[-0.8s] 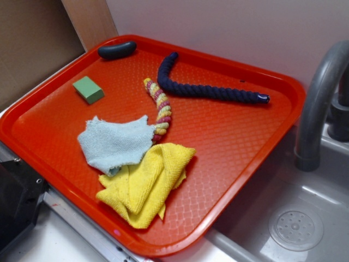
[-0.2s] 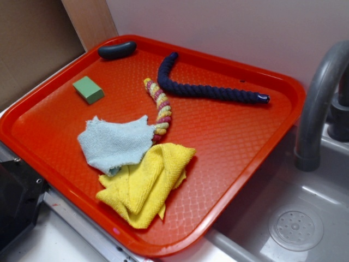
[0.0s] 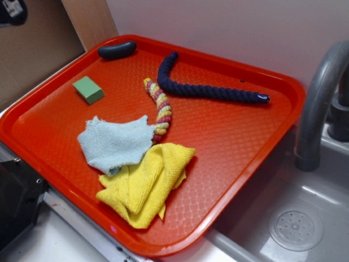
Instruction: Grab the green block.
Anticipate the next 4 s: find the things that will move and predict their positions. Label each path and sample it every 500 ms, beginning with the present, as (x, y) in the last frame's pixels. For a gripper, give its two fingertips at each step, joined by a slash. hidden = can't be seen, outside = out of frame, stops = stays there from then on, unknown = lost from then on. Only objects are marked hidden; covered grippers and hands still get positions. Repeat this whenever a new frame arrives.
green block: (88, 90) (88, 90) (88, 90) (88, 90) (88, 90) (81, 93) (83, 91) (71, 53) (58, 15)
robot's right gripper: outside/(17, 15) (28, 33)/(75, 19) (55, 47)/(91, 28) (68, 67)/(102, 51) (66, 87)/(99, 73) (68, 105)/(100, 88) (78, 101)/(102, 90) (85, 74)/(112, 70) (83, 14)/(110, 11)

